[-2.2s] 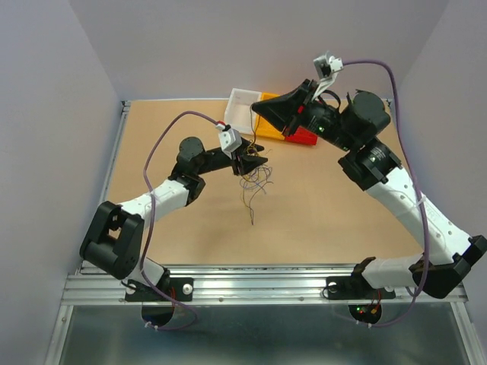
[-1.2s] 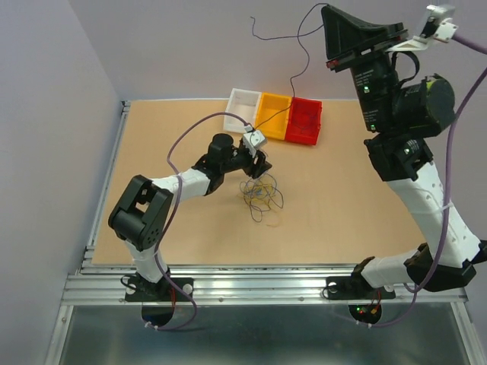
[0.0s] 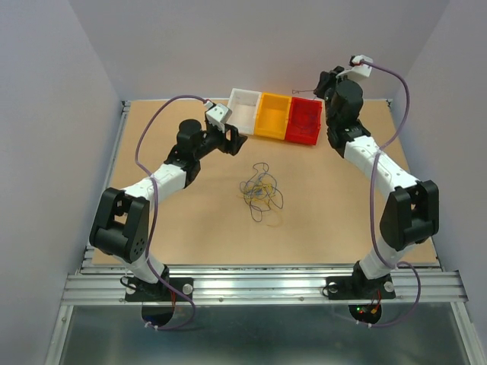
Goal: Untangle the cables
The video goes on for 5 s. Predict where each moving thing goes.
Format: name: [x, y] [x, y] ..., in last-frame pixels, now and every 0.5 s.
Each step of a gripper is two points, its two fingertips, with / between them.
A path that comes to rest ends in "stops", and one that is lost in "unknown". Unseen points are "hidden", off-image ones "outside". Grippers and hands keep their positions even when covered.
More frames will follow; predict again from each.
dark purple cable: [304, 109] [304, 120] [303, 128] [302, 128] [301, 129] [300, 129] [300, 129] [300, 129] [300, 127] [299, 124] [300, 122]
robot's right gripper: [323, 72]/[323, 72] [327, 94]/[327, 94] [316, 115]/[316, 115] [308, 113]/[308, 113] [305, 121]/[307, 121] [310, 105]/[316, 107] [300, 136]/[313, 140] [291, 140]/[303, 144] [294, 145]/[300, 147] [297, 141]/[297, 141] [300, 119]/[300, 119]

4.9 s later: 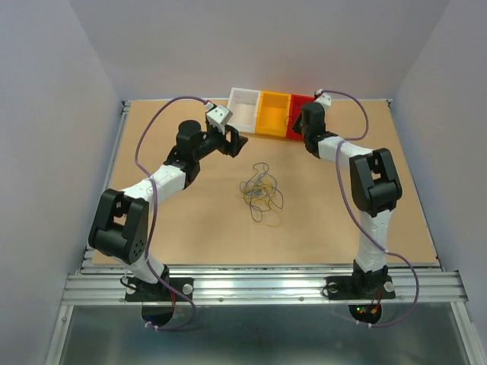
robot's left gripper: [233, 127]/[248, 139] [233, 128]/[248, 139] [233, 128]/[248, 139] [233, 129]/[248, 140] [233, 129]/[248, 140] [233, 129]/[248, 141] [241, 135]/[256, 153] [245, 140]/[258, 160] [244, 139]/[258, 158] [245, 139]/[259, 158] [258, 152]/[263, 178]
robot's right gripper: [298, 121]/[298, 121] [308, 123]/[308, 123] [310, 123]/[310, 123] [303, 131]/[303, 131] [305, 136]/[311, 137] [300, 129]/[312, 131] [292, 169]/[307, 169] [281, 192]/[290, 188] [272, 206]/[278, 203] [272, 200]/[272, 200] [289, 196]/[289, 196]

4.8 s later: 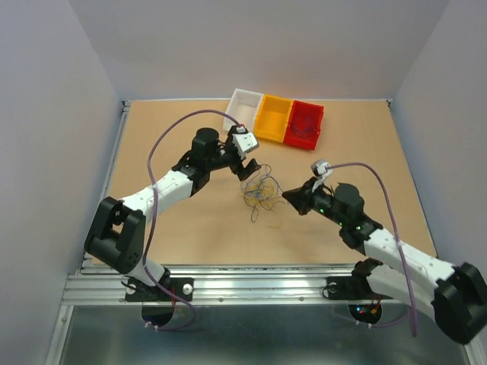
dark purple cable: [262, 191] [266, 190] [266, 192] [263, 190] [261, 188] [257, 181] [255, 178] [255, 178] [255, 176] [259, 156] [267, 131]
robot's left gripper: [250, 144]/[261, 166] [263, 158]/[264, 186] [271, 171]/[270, 197] [273, 182]/[273, 182] [273, 173]/[273, 173] [253, 145]/[253, 145] [252, 145]/[252, 145] [251, 145]/[251, 145] [249, 141]/[249, 141] [243, 137]/[243, 137] [242, 136]/[251, 151]
robot's right gripper: [280, 195]/[280, 195] [288, 197]/[288, 197] [284, 197]/[284, 197] [281, 199]/[283, 197] [271, 206]/[281, 194] [264, 207]/[272, 196] [261, 198]/[267, 190] [262, 188]/[265, 185] [264, 182]/[264, 182] [267, 95]/[267, 95] [276, 44]/[276, 44]

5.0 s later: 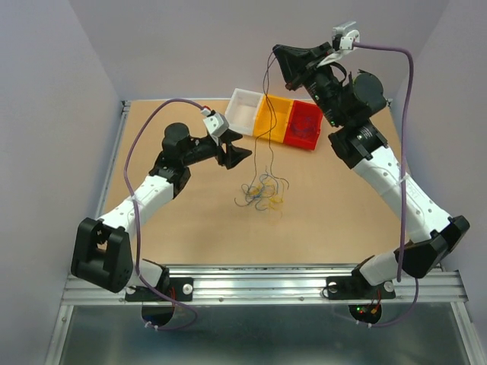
dark purple cable: [267, 131] [279, 85] [280, 89] [282, 93] [296, 86] [318, 71] [319, 74] [304, 87] [304, 82] [317, 76] [335, 72]
robot's left gripper: [242, 136]/[251, 151] [237, 137]/[248, 151] [261, 151]/[268, 170] [278, 165]/[283, 181] [285, 175]/[286, 176] [285, 176]/[286, 178] [276, 176]/[282, 186] [254, 144]/[264, 155] [235, 132]/[246, 141] stops
robot's right gripper: [276, 44]/[276, 44] [297, 21]/[297, 21] [299, 15]/[299, 15] [301, 13]/[301, 13] [313, 5]/[313, 5] outside outside outside [328, 14]/[328, 14] [349, 6]/[349, 6] outside

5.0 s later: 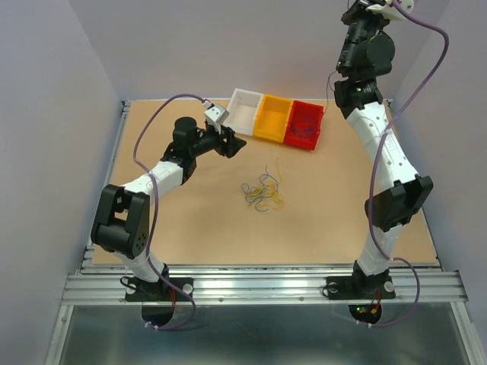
dark purple cable: [304, 126] [304, 126] [304, 126] [304, 126] [304, 126] [304, 126] [304, 127] [305, 130] [306, 142] [307, 153] [307, 153]
dark purple cable: [335, 72] [328, 70] [321, 82] [313, 98] [306, 112] [303, 122] [303, 127] [305, 130] [305, 141] [306, 150] [306, 150]
white bin: [243, 112] [243, 112] [243, 112] [243, 112] [243, 112] [243, 112] [244, 112] [245, 114] [246, 122] [248, 131] [248, 131]
yellow bin: [273, 118] [273, 118] [273, 118] [273, 118] [273, 118] [273, 118] [274, 118] [275, 120] [276, 130] [277, 140] [277, 140]
red bin: [304, 125] [304, 125] [304, 125] [304, 125] [304, 125] [304, 125] [304, 125] [305, 127] [307, 138] [307, 150] [307, 150]
robot's right gripper: outside outside [332, 42]/[332, 42] [323, 67]/[323, 67] [315, 85]/[315, 85] [317, 108]/[317, 108] [311, 118]/[311, 118] [306, 126]/[306, 126] [304, 146]/[304, 146] [307, 146]/[312, 146] [309, 130]/[321, 133]

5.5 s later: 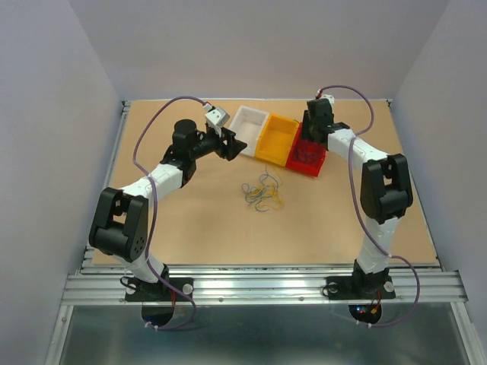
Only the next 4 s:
robot's right gripper: [307, 134]/[319, 136] [299, 117]/[320, 119] [298, 123]/[320, 126] [303, 123]/[325, 125] [306, 125]/[328, 129] [308, 126]/[330, 130] [309, 119]/[331, 123] [309, 128]/[331, 131] [310, 129]/[331, 132]

